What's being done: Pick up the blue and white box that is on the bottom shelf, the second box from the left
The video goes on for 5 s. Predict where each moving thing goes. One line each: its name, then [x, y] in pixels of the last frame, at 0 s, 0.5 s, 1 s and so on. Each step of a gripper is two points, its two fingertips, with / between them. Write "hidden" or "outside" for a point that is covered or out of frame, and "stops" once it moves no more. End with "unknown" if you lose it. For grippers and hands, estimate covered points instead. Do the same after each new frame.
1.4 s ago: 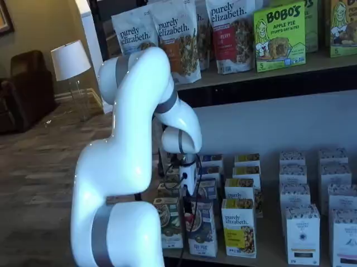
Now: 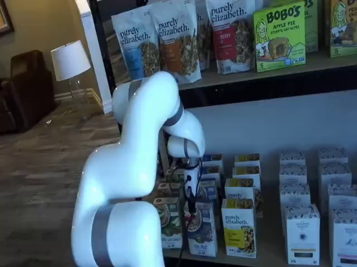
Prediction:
blue and white box: [201, 229] [201, 229] [201, 229] [201, 229] [201, 229] [201, 230] [201, 230] [201, 230] [200, 230] [198, 230] [193, 229]
gripper: [193, 210]/[197, 195] [195, 213]/[199, 198] [195, 216]/[199, 202] [196, 222]/[200, 207] [197, 222]/[200, 209] [197, 223]/[200, 211] [198, 223]/[201, 212] [198, 223]/[200, 214] [196, 223]/[199, 214] [195, 223]/[197, 214] [191, 221]/[193, 212]

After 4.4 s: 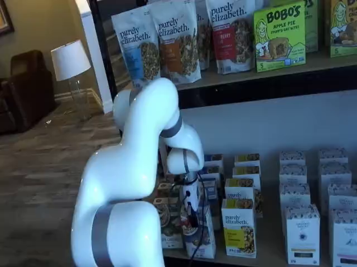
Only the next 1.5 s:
blue and white box: [199, 230] [194, 229] [190, 228] [186, 228]
gripper: [195, 223]/[198, 214] [192, 221]/[194, 212] [187, 221]/[190, 211] [182, 219]/[185, 209]

